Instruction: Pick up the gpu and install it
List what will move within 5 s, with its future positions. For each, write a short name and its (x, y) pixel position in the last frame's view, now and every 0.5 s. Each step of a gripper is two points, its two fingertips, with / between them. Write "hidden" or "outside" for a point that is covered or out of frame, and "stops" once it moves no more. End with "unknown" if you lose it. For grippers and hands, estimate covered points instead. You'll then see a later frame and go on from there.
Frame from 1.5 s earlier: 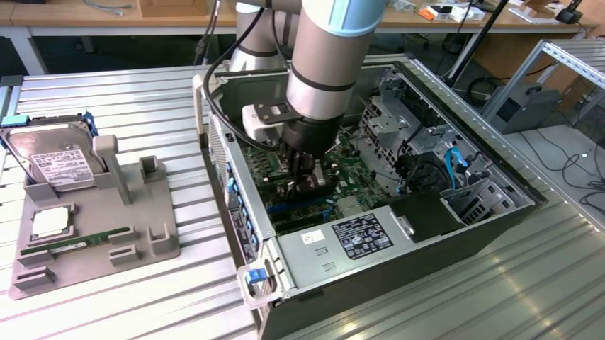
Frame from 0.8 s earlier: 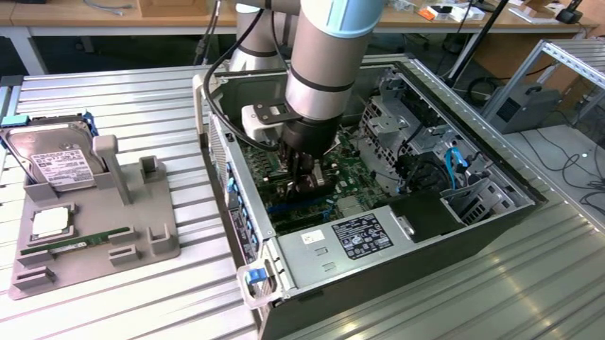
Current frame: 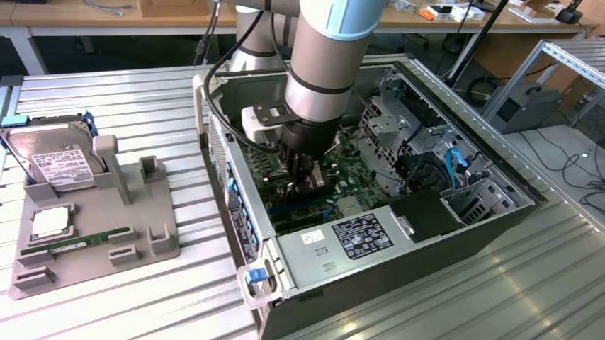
gripper: (289, 187)/(293, 195) (290, 188)/(293, 196) (290, 188)/(294, 196) (290, 188)/(294, 196) (288, 183)/(296, 200) (289, 180)/(297, 198) (290, 168)/(296, 181) (296, 172)/(296, 172) (311, 170)/(311, 170) (326, 164)/(326, 164) (334, 159)/(335, 160)

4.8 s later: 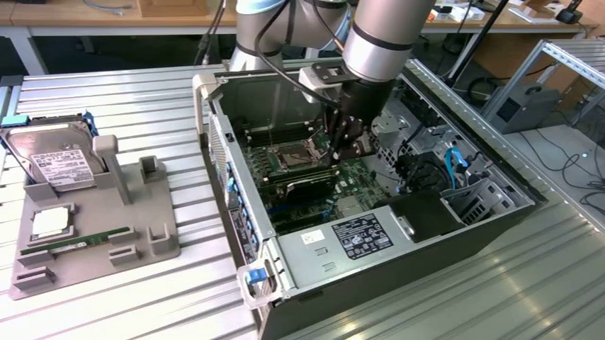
gripper: (332, 161)/(332, 162) (338, 155)/(339, 155) (338, 155)/(339, 155) (336, 155)/(336, 155) (320, 163)/(320, 163) (304, 171)/(304, 171) (290, 178)/(290, 178) (284, 182)/(284, 182) stops

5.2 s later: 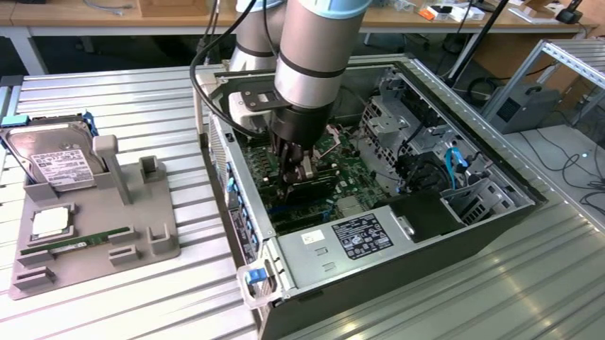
gripper: (281, 184)/(281, 184) (280, 184)/(281, 185) (279, 186)/(279, 186) (280, 186)/(280, 187) (280, 188)/(280, 188) (282, 185)/(282, 186) (293, 180)/(293, 181) (313, 176)/(313, 176) (332, 171)/(332, 172) (349, 166)/(349, 166) (358, 154)/(358, 154)

